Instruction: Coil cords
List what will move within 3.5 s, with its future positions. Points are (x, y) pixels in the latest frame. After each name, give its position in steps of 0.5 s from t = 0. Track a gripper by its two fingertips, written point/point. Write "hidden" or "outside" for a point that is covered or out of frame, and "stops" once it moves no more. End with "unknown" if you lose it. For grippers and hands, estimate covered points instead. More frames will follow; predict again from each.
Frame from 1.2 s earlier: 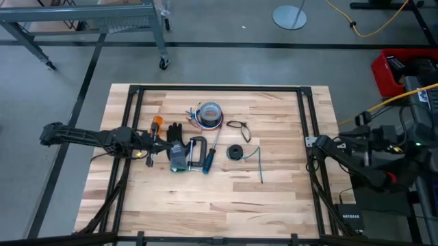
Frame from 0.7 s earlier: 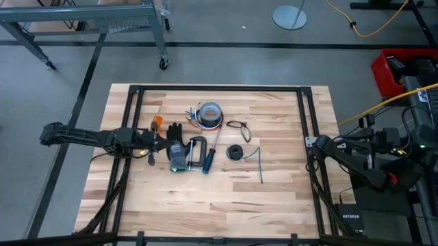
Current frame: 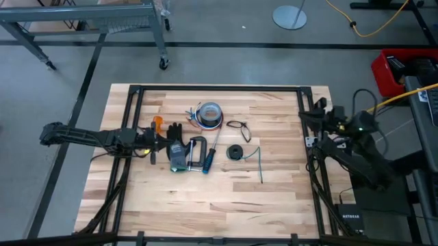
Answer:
robot's right gripper: (299, 114)/(299, 112) (283, 120)/(283, 118) (276, 120)/(276, 119) (274, 122)/(274, 120) (272, 134)/(272, 132) (272, 146)/(272, 144) stops

